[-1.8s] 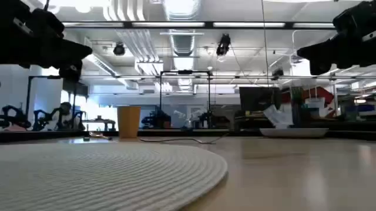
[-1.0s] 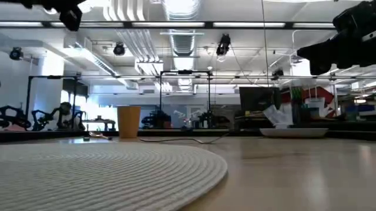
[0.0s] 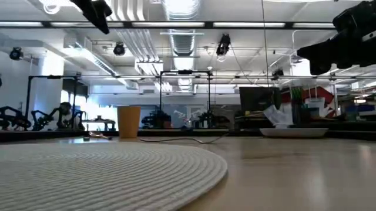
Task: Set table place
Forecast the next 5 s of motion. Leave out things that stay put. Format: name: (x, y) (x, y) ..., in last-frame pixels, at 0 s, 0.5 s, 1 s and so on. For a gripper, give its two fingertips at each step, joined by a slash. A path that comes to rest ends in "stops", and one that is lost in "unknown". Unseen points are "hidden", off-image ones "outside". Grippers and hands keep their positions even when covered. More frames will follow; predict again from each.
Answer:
left gripper: (107, 33)/(109, 32) (123, 24)/(124, 23) (135, 18)/(137, 17) (134, 21)/(135, 19) (132, 19)/(133, 18) (127, 12)/(129, 11) outside outside outside (116, 2)/(118, 2) outside

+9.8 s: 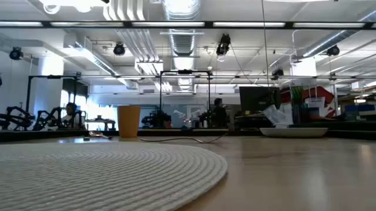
left gripper: (107, 3)/(109, 2) (107, 3)/(109, 2) (107, 3)/(109, 2) (107, 2)/(108, 2) (105, 3)/(106, 2) (102, 6)/(104, 5) (104, 8)/(106, 6) (107, 10)/(109, 9) stops
right gripper: outside outside outside (277, 72)/(337, 52) (324, 58)/(345, 52) (307, 69)/(332, 58) (297, 93)/(336, 84) (300, 115)/(340, 110) (302, 114)/(331, 118) (302, 58)/(307, 57) (317, 57)/(332, 52)

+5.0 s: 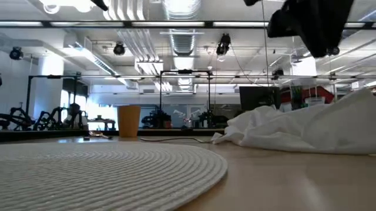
white cloth napkin: (309, 127) (309, 127) (309, 127) (309, 126) (305, 117) (292, 94) (257, 86) (230, 79) (217, 78) (215, 81) (211, 83)
left gripper: (106, 11)/(108, 9) (104, 10)/(106, 9) (102, 9)/(104, 8) (101, 9)/(103, 8) (101, 9)/(103, 8) (102, 11)/(104, 10) (107, 25)/(109, 24) (122, 31)/(125, 28) (145, 21)/(149, 15) (172, 17)/(180, 8) (177, 26)/(190, 20)
right gripper: (317, 57)/(332, 52) (316, 84)/(338, 84) (315, 111)/(344, 116) (310, 121)/(329, 128) (301, 94)/(304, 96) (275, 24)/(277, 26) outside outside outside outside outside

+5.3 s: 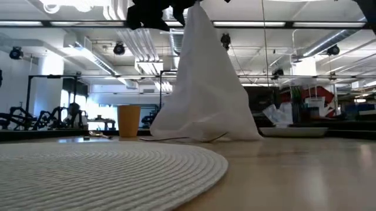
white cloth napkin: (204, 86) (199, 87) (194, 88) (192, 88) (191, 88) stops
left gripper: (169, 30)/(184, 26) (172, 30)/(187, 24) (174, 29)/(189, 23) (172, 14)/(184, 16) (168, 5)/(182, 12) (163, 17)/(178, 20) (162, 36)/(175, 38) (157, 61)/(169, 62) (148, 88)/(159, 88) (141, 107)/(153, 105) (140, 117)/(150, 115)
right gripper: (191, 2)/(193, 4) (186, 5)/(188, 7) (181, 8)/(183, 10) stops

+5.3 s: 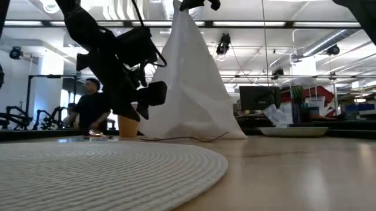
left gripper: (140, 121)/(147, 120) (148, 120)/(151, 117) (152, 113)/(157, 108) (153, 104)/(165, 95) (155, 95)/(172, 82) (152, 99)/(170, 91) (150, 99)/(167, 93) (147, 93)/(164, 86) (145, 95)/(163, 90) (154, 97)/(172, 91) (164, 89)/(183, 83)

